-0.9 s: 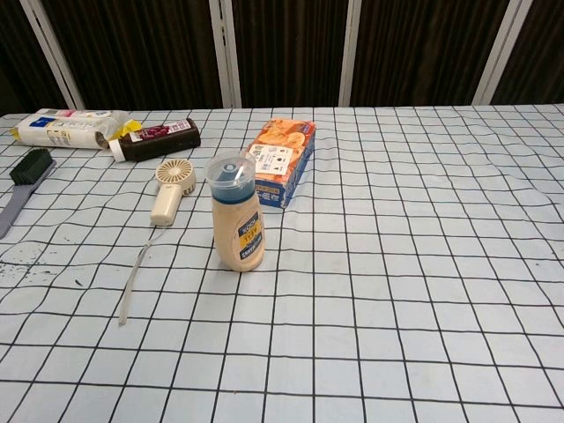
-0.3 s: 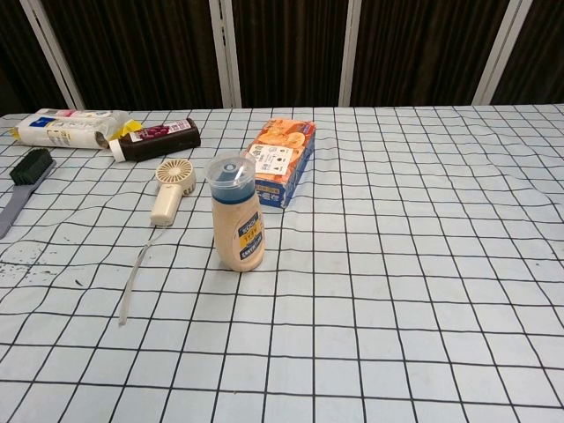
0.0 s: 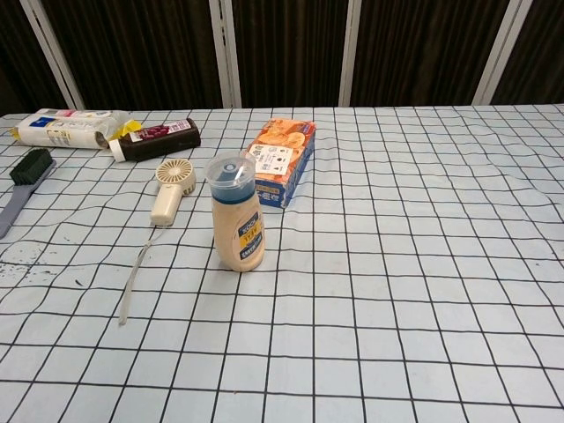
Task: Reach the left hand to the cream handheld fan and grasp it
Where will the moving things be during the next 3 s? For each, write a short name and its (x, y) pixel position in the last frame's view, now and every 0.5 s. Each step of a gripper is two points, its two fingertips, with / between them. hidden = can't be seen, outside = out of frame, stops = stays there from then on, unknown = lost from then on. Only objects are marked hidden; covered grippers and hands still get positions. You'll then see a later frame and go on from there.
left gripper: outside (138, 165)/(107, 211) (163, 175)/(134, 220) (171, 181)/(144, 227) (171, 184)/(143, 232) (169, 183)/(142, 232) (164, 180)/(138, 226)

